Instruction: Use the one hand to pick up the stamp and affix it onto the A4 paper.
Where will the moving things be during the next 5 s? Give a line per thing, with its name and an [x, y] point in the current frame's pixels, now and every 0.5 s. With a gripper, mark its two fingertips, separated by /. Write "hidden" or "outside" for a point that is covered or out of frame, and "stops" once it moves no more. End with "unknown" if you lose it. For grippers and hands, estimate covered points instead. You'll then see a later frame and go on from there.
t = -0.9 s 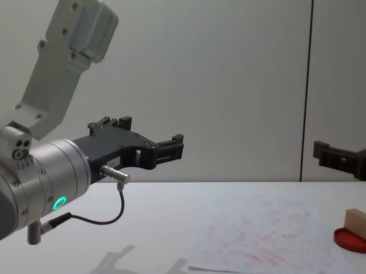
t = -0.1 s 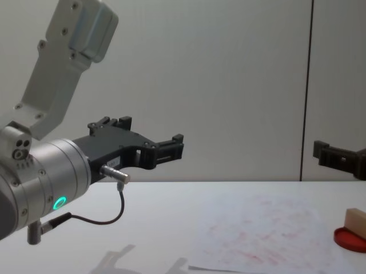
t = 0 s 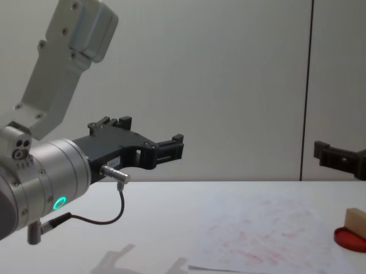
wooden stamp: [360, 225] [360, 225] [360, 225] [360, 225] [360, 225] [360, 225] [361, 222] [348, 200] [318, 187] [299, 205] [302, 230]
right gripper: [318, 149]/[365, 144] [336, 168]/[365, 163] [347, 192]/[365, 186] [346, 209]/[365, 202] [344, 218]/[365, 211] [348, 223]/[365, 218] [352, 220]/[365, 218] [339, 198]/[353, 196] [310, 186]/[325, 184] [291, 204]/[307, 201] [294, 230]/[309, 227]

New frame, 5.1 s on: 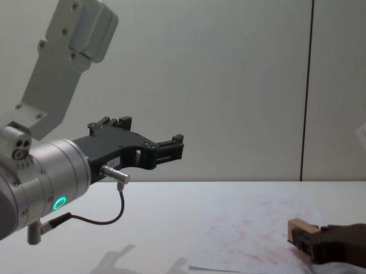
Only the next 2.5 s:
wooden stamp: [304, 235] [307, 243] [321, 219] [335, 194] [356, 205] [365, 220]
right gripper: [295, 236]/[311, 232] [297, 243]/[313, 240] [312, 217]/[327, 215] [327, 192]/[341, 190] [349, 204]/[359, 201] [357, 216]/[365, 212]

